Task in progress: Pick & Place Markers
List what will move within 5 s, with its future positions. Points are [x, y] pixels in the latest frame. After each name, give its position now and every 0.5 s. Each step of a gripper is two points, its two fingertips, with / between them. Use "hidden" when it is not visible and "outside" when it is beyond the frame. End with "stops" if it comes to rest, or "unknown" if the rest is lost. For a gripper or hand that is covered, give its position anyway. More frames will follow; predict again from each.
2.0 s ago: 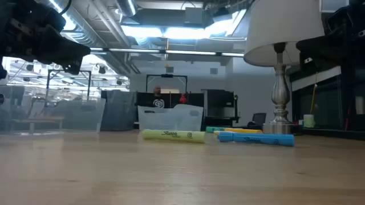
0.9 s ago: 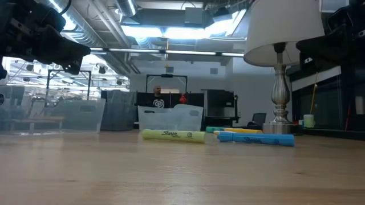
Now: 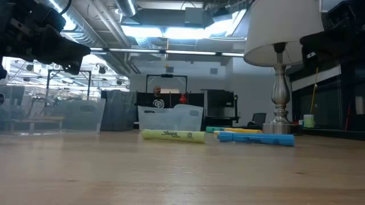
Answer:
robot's right gripper: [301, 44]/[300, 45] [305, 41]/[304, 42] [294, 44]/[292, 44] [283, 56]/[282, 57] [292, 47]/[290, 49] [293, 65]/[292, 66] [272, 88]/[271, 89] [264, 90]/[263, 91] [256, 94]/[254, 98] [262, 116]/[259, 118] [257, 134]/[253, 133]

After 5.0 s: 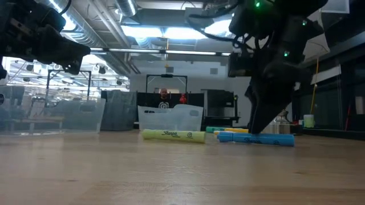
blue Sharpie highlighter: [256, 139] [256, 139] [256, 139] [255, 138] [262, 128] [252, 99] [240, 70] [229, 32] hidden hidden hidden
robot's right gripper: [257, 134]/[253, 133] [257, 149]/[254, 147] [257, 150]/[256, 148] [260, 151]/[258, 150] [259, 131]/[258, 132] [249, 99]/[247, 102] [234, 69]/[233, 73] [222, 29]/[221, 35] outside outside outside

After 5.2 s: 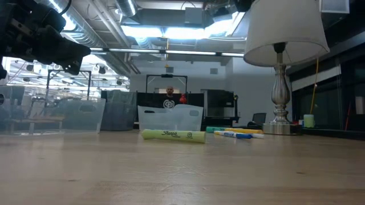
blue Sharpie highlighter: hidden hidden hidden hidden hidden hidden [179, 2] [176, 12] [171, 34] [170, 55] [171, 70]
robot's right gripper: outside outside outside outside outside outside outside [173, 13]/[175, 14] [167, 38]/[170, 39] [167, 58]/[169, 58] [172, 73]/[174, 74]

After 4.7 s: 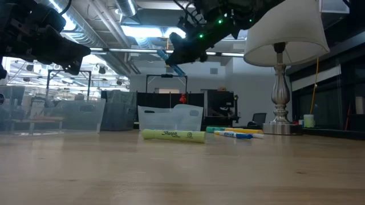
blue Sharpie highlighter: [171, 63] [172, 74] [172, 84] [173, 96] [177, 101] [179, 102] [179, 101] hidden hidden hidden hidden
robot's right gripper: [167, 65]/[170, 65] [174, 74]/[176, 75] [171, 84]/[173, 85] [169, 97]/[172, 98] [174, 103]/[177, 104] [176, 103]/[179, 104] [175, 102]/[178, 103] [174, 102]/[179, 103] [171, 91]/[175, 93] [169, 78]/[173, 80] [171, 78]/[175, 81]

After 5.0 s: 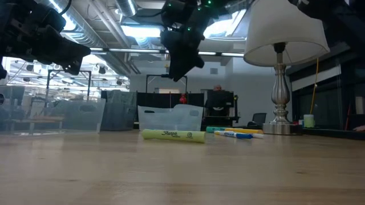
orange highlighter: [244, 132] [244, 132] [244, 132] [244, 132] [244, 132] [244, 132] [244, 132] [244, 132] [244, 132] [243, 131] [234, 126]
white Expo marker with blue cap: [235, 135] [235, 135] [235, 135] [235, 135] [235, 135] [235, 135] [235, 135] [234, 135] [233, 135] [230, 136] [220, 136]
robot's right gripper: [171, 78]/[175, 80] [188, 75]/[191, 76] [205, 75]/[208, 75] [221, 100]/[222, 99] [227, 110]/[231, 110] [241, 120]/[245, 120] [243, 125]/[247, 123] [247, 131]/[250, 130] [251, 136]/[254, 135] [251, 136]/[253, 135] [239, 129]/[241, 129]

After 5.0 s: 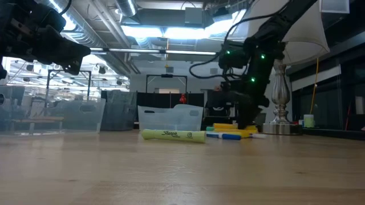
orange highlighter: [235, 127] [215, 106] [204, 75] [194, 53] [188, 46] [188, 50] [185, 55] [178, 65] [176, 71] [177, 80] [178, 89]
robot's right gripper: [241, 130]/[242, 130] [218, 109]/[219, 109] [208, 79]/[209, 80] [196, 56]/[197, 58] [190, 50]/[191, 52] [192, 53]/[193, 55] [186, 60]/[188, 62] [180, 71]/[182, 71] [179, 77]/[181, 77] [181, 80]/[182, 81] [181, 90]/[182, 90]

